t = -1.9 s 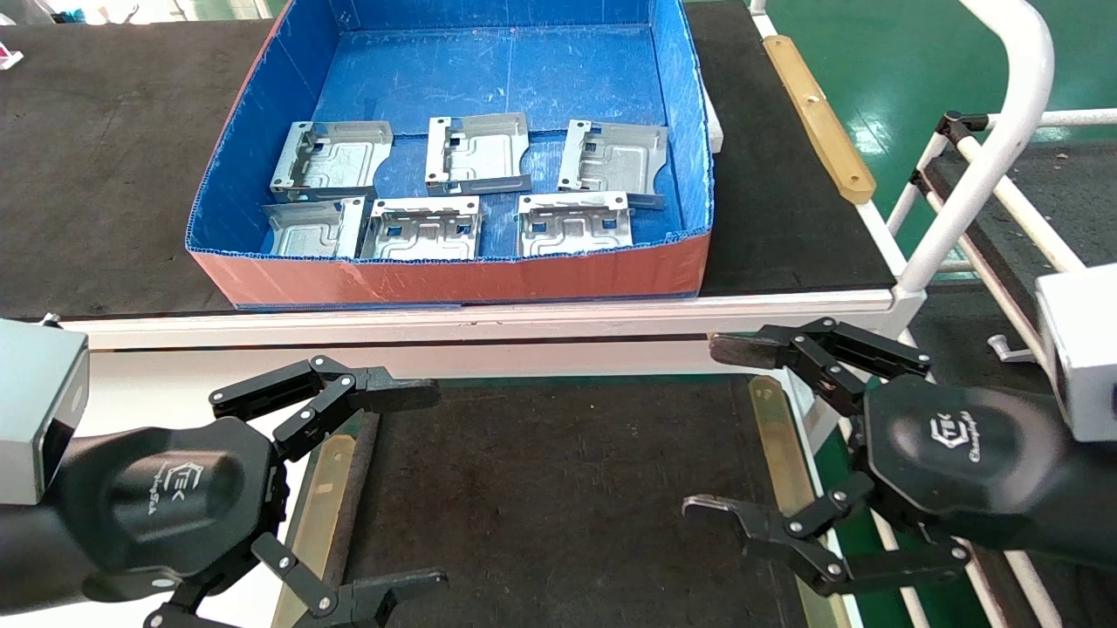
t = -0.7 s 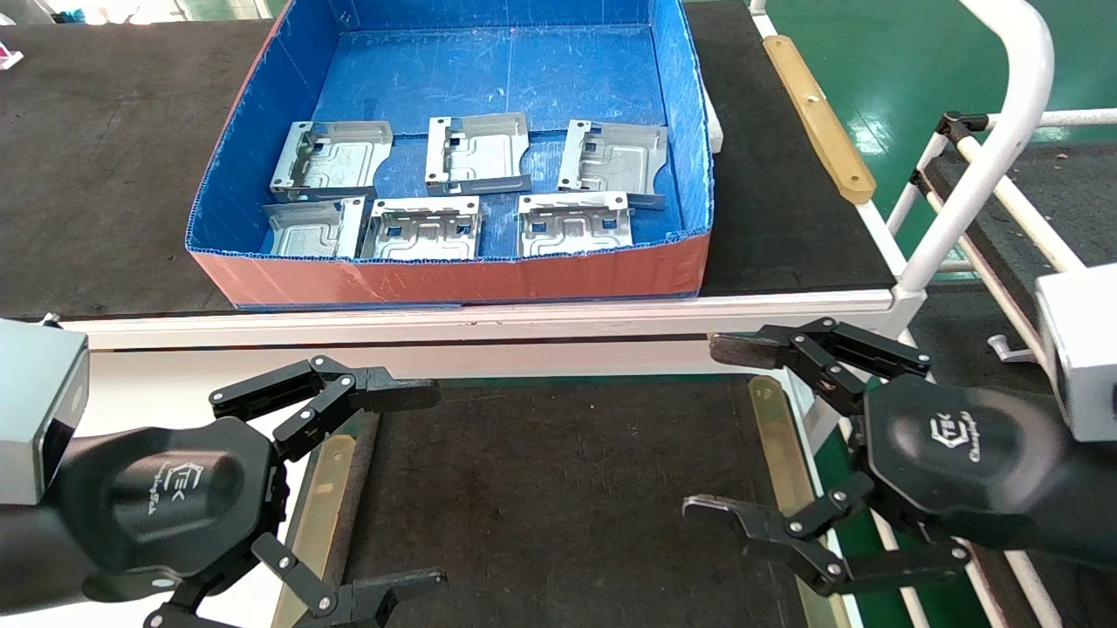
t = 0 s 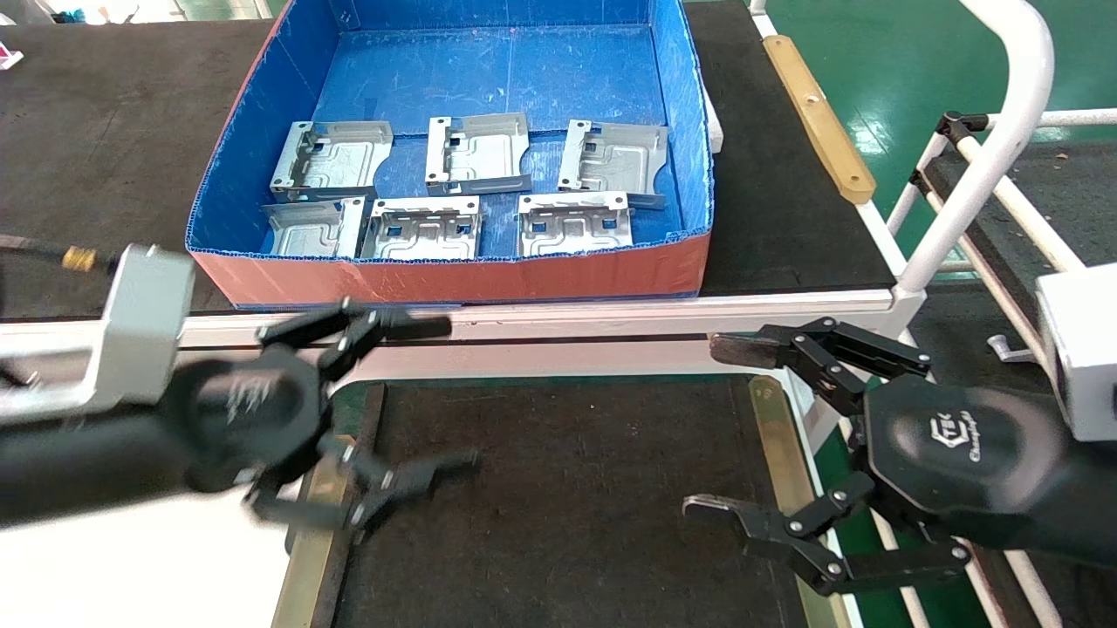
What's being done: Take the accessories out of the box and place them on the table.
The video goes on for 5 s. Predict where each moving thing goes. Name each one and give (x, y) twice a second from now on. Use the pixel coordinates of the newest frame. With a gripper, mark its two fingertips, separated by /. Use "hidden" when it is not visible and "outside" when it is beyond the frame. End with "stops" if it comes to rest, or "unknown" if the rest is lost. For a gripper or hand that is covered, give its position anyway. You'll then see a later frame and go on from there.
silver metal bracket plate: (477, 153) (477, 153) (477, 153) (477, 153) (477, 153) (477, 153) (478, 154) (479, 155) (480, 151) (481, 127) (483, 104)
robot's left gripper: (461, 403)/(437, 302) (481, 253)/(443, 178) (458, 144)/(408, 94) (459, 124)/(406, 89) (461, 126)/(405, 97) (463, 150)/(407, 127) (469, 158)/(413, 135) (467, 156)/(415, 136) (462, 152)/(427, 138) (452, 142)/(438, 137) (442, 103)/(433, 99)
robot's right gripper: (736, 483)/(747, 363) (736, 483)/(747, 363) (736, 483)/(747, 363) (736, 483)/(747, 363) (736, 483)/(747, 363) (736, 483)/(747, 363) (736, 482)/(747, 363) (732, 477)/(744, 365) (721, 455)/(730, 378) (714, 428)/(718, 399) (714, 417)/(715, 410)

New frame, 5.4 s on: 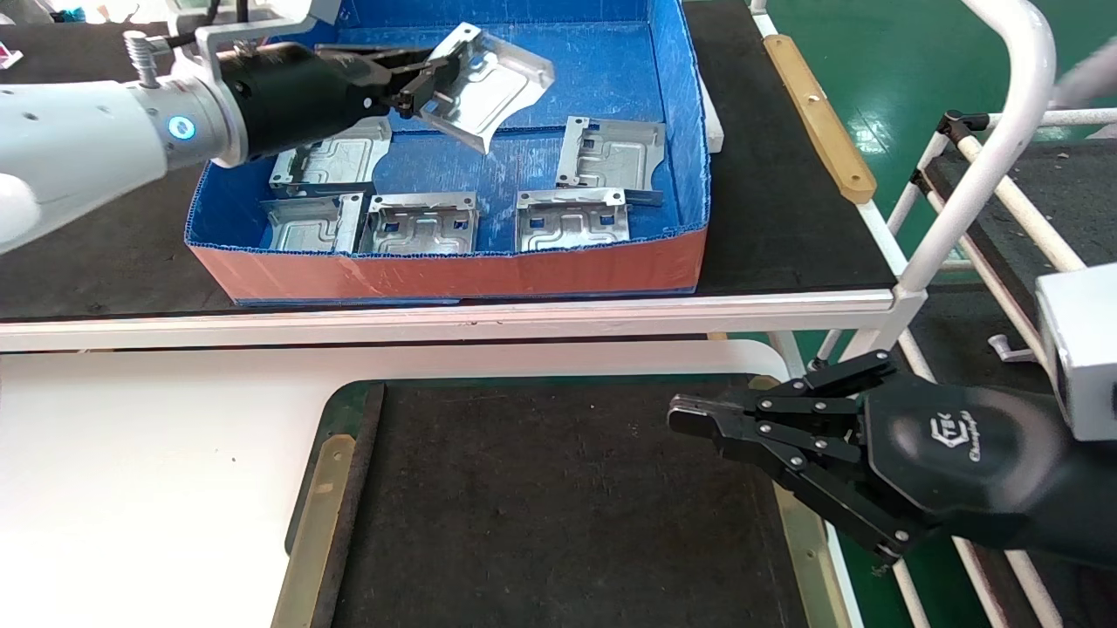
silver metal bracket plate: (483, 85) (516, 157) (519, 284) (539, 423) (598, 475) (643, 475) (680, 458) (699, 472) (697, 479) stops
robot's left gripper: (447, 70)/(438, 64) (475, 113)/(467, 103) (491, 213)/(486, 200) (531, 357)/(529, 343) (592, 414)/(590, 402) (637, 423)/(635, 412) (658, 402)/(656, 392) (683, 421)/(680, 410) (687, 428)/(684, 415) (684, 432)/(676, 402) (659, 426)/(636, 367)
robot's right gripper: (714, 416)/(715, 410) (714, 416)/(715, 410) (714, 418)/(715, 409) (714, 433)/(720, 395) (723, 460)/(733, 375) (733, 479)/(745, 364) stops

